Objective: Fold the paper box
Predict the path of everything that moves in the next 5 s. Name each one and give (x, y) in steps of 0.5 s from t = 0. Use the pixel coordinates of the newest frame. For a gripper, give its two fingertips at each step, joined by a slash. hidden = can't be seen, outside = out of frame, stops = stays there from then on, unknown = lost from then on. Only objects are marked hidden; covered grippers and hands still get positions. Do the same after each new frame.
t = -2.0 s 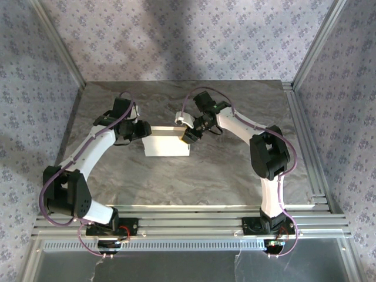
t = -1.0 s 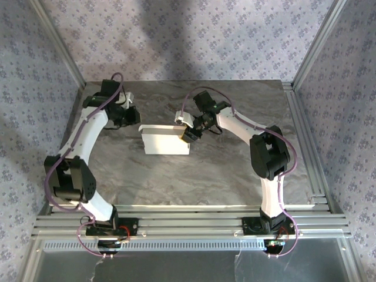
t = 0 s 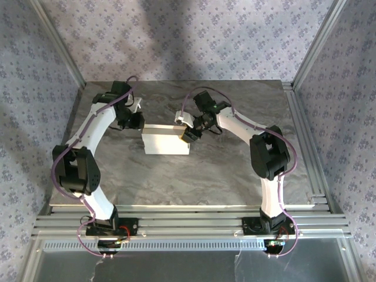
robot's left gripper: (139, 127)/(142, 127) (142, 126)/(142, 126) (142, 126)/(142, 126) (143, 128)/(143, 128) (142, 130)/(142, 130) (142, 134)/(142, 134) (144, 136)/(144, 136) stops
robot's right gripper: (182, 139)/(183, 135) (182, 139)/(183, 134) (182, 139)/(183, 134) (182, 139)/(183, 134) (182, 139)/(183, 134) (182, 139)/(185, 131) (182, 135)/(187, 126) (182, 125)/(189, 122) (174, 124)/(178, 130) (171, 126)/(173, 132) (171, 128)/(173, 132)

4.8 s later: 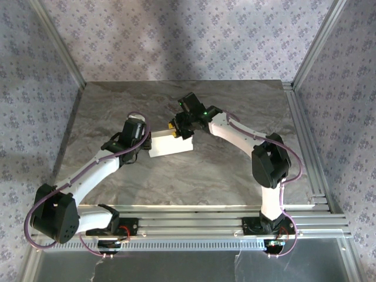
robot's left gripper: (145, 137)/(145, 137) (145, 137)/(145, 137) (145, 137)/(145, 137) (145, 137)/(145, 137) (145, 137)/(145, 137) (144, 138)/(147, 138) (139, 146)/(148, 142) (146, 147)/(149, 135) (152, 146)/(150, 134) (153, 144)/(152, 138) (152, 148)/(149, 135)

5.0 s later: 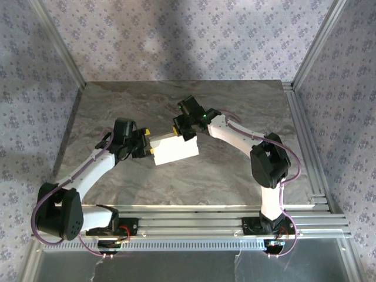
robot's left gripper: (152, 149)/(149, 135) (151, 150)/(147, 131) (160, 148)/(158, 131) (162, 157)/(161, 144) (162, 153)/(162, 145) (160, 153)/(159, 145) (158, 153)/(157, 146) stops
robot's right gripper: (176, 131)/(176, 131) (176, 131)/(177, 131) (177, 131)/(177, 132) (177, 132)/(178, 132) (178, 131)/(178, 131) (176, 127)/(180, 134) (186, 122)/(190, 133) (208, 118)/(212, 121) (206, 134)/(210, 131) (199, 135)/(202, 132) (199, 135)/(201, 134)

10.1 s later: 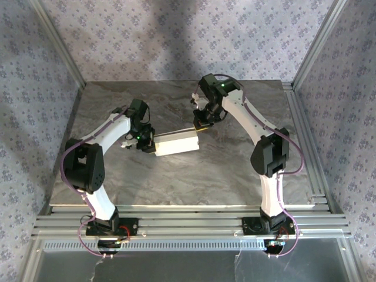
robot's right gripper: (197, 130)/(197, 130) (197, 130)/(197, 130) (196, 130)/(196, 130) (195, 129)/(196, 129) (195, 128)/(195, 128) (197, 135)/(197, 135) (198, 139)/(198, 139) (200, 147)/(200, 146) (199, 120)/(206, 123) (198, 131)/(202, 135) (199, 137)/(201, 139)

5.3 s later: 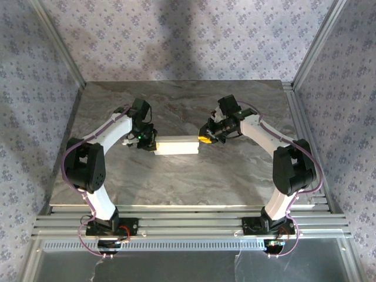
white paper box: (176, 145) (176, 145) (176, 145) (176, 145) (176, 145) (176, 145) (176, 145) (176, 144) (176, 146) (175, 156) (176, 166)
robot's left gripper: (156, 148)/(157, 143) (156, 148)/(156, 143) (156, 148)/(156, 143) (156, 148)/(156, 143) (152, 151)/(154, 139) (146, 142)/(148, 133) (152, 135)/(152, 134) (155, 142)/(156, 142) (155, 141)/(155, 140) (147, 138)/(147, 138) (145, 154)/(149, 147)
robot's right gripper: (199, 138)/(201, 140) (200, 139)/(203, 141) (194, 129)/(194, 129) (189, 140)/(189, 140) (190, 139)/(190, 139) (190, 139)/(190, 139) (190, 138)/(190, 138) (190, 138)/(190, 138) (190, 138)/(190, 138) (191, 156)/(191, 156) (198, 151)/(203, 153)

